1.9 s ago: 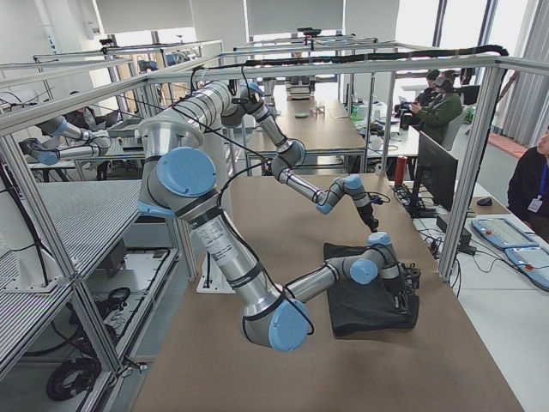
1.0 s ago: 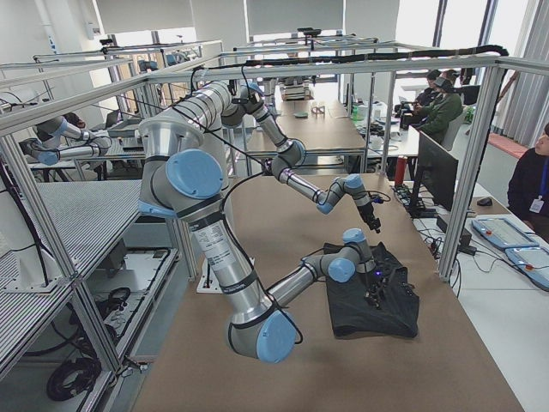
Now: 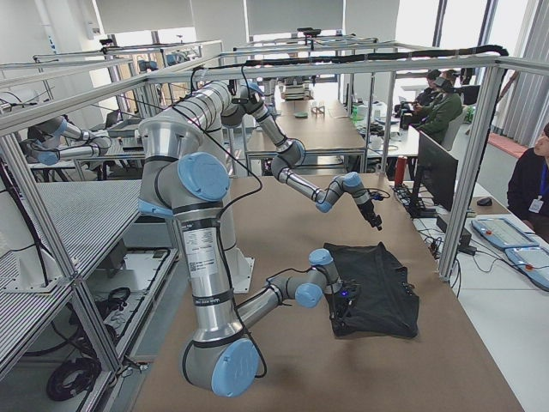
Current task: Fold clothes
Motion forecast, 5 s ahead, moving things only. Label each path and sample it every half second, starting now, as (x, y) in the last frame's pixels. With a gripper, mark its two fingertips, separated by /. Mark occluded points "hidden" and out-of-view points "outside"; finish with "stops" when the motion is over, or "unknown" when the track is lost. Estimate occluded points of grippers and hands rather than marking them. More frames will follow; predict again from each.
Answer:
black shirt: (371, 291) (370, 291) (364, 291) (357, 292) (350, 292) (330, 293) (310, 294) (305, 295) stops
left gripper: (342, 330)/(334, 324) (334, 335)/(324, 329) (323, 327)/(315, 322) (311, 319)/(306, 315) (300, 310)/(297, 309) (280, 304)/(277, 302) (260, 298)/(258, 296) (269, 298)/(262, 294) (285, 304)/(275, 300) (302, 314)/(293, 310) (308, 319)/(300, 315)
right gripper: (378, 231)/(382, 228) (378, 231)/(382, 228) (376, 228)/(380, 225) (373, 225)/(378, 223) (371, 222)/(376, 220) (369, 210)/(375, 207) (368, 198)/(375, 193) (367, 198)/(375, 193) (367, 195)/(374, 188) (367, 188)/(374, 180) (372, 180)/(378, 171)

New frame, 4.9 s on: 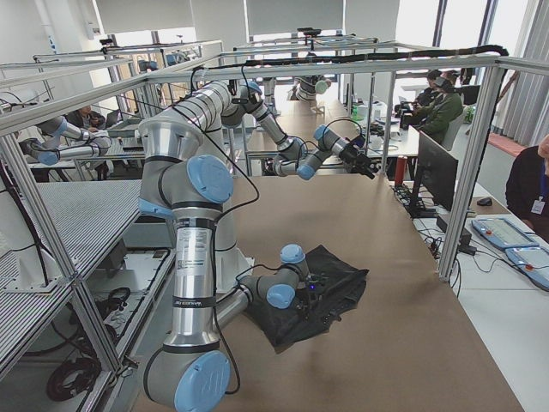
right gripper: (372, 179)/(378, 170) (371, 183)/(377, 174) (369, 187)/(376, 179) (367, 190)/(374, 183) (362, 198)/(369, 192) (352, 211)/(359, 207) (339, 230)/(344, 227) (331, 239)/(335, 238) (325, 242)/(330, 240) (320, 245)/(324, 243) (325, 244)/(329, 243)

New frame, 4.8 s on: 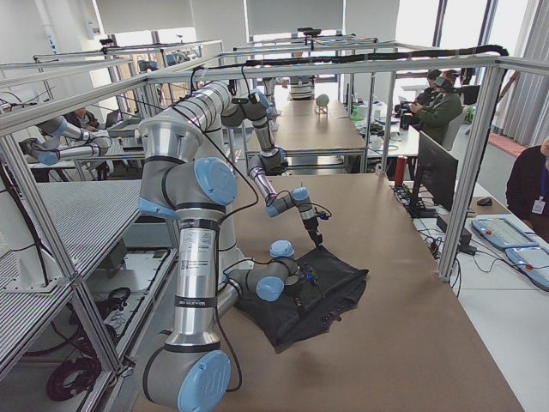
black shirt: (303, 295) (314, 291) (326, 286) (338, 285) (351, 285) (352, 285) (352, 285) (352, 285) (350, 286) (344, 288) (339, 290)
left gripper: (305, 313)/(299, 310) (304, 313)/(299, 310) (304, 313)/(299, 310) (304, 314)/(299, 312) (305, 314)/(299, 314) (305, 297)/(301, 297) (304, 289)/(301, 289) (301, 290)/(298, 289) (297, 291)/(293, 290) (289, 293)/(286, 292) (282, 296)/(279, 295)
right gripper: (317, 246)/(322, 245) (334, 242)/(338, 241) (351, 238)/(354, 237) (374, 240)/(378, 239) (398, 244)/(404, 242) (394, 239)/(401, 239) (390, 236)/(398, 237) stops

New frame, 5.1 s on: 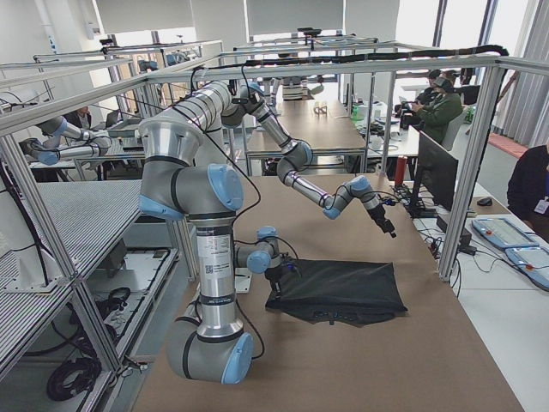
left gripper: (280, 296)/(277, 295) (288, 299)/(285, 299) (296, 303)/(293, 303) (305, 306)/(301, 307) (311, 306)/(307, 307) (317, 306)/(313, 307) (323, 306)/(319, 306) (325, 309)/(321, 309) (326, 312)/(323, 312) (327, 314)/(323, 315) (333, 317)/(328, 318)

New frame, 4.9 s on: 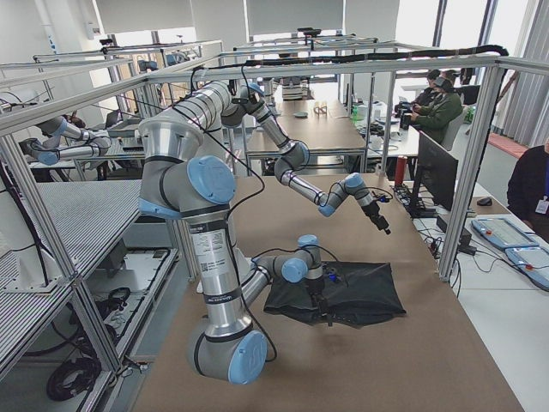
left gripper: (328, 316)/(323, 317) (350, 320)/(345, 321) (367, 324)/(362, 324) (343, 316)/(336, 314) (318, 307)/(311, 305) (294, 302)/(286, 298) (273, 307)/(264, 301) (269, 310)/(260, 304) (269, 306)/(262, 301) (269, 300)/(264, 297) (269, 298)/(266, 296)
right gripper: (384, 233)/(390, 233) (384, 233)/(390, 233) (384, 233)/(390, 233) (384, 232)/(390, 232) (384, 232)/(390, 232) (383, 231)/(388, 231) (379, 229)/(384, 229) (377, 229)/(383, 229) (362, 230)/(369, 230) (344, 232)/(353, 231) (314, 240)/(323, 239)

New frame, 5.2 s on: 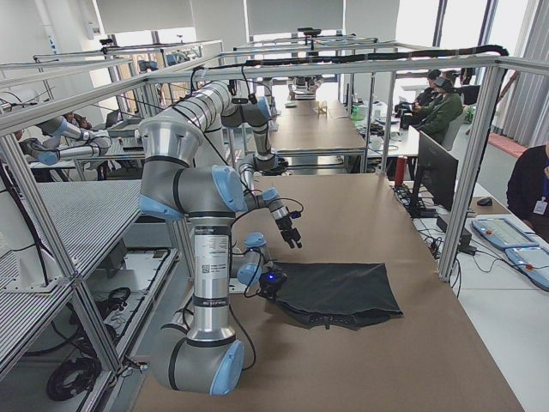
black shirt: (335, 293) (335, 293) (335, 293) (337, 293) (344, 293) (350, 293) (356, 293) (361, 293) (365, 293) stops
left gripper: (269, 299)/(265, 297) (269, 299)/(265, 297) (269, 299)/(265, 297) (278, 296)/(274, 294) (303, 289)/(299, 287) (328, 282)/(324, 280) (349, 282)/(344, 280) (367, 290)/(360, 287) (384, 298)/(376, 294) (411, 324)/(404, 322) (435, 350)/(430, 351)
right gripper: (292, 248)/(300, 247) (283, 253)/(290, 252) (274, 258)/(280, 257) (277, 257)/(282, 256) (299, 247)/(303, 246) (321, 237)/(325, 236) (342, 234)/(346, 233) (361, 238)/(366, 236) (380, 242)/(386, 240) (384, 232)/(390, 230) (383, 219)/(386, 216)

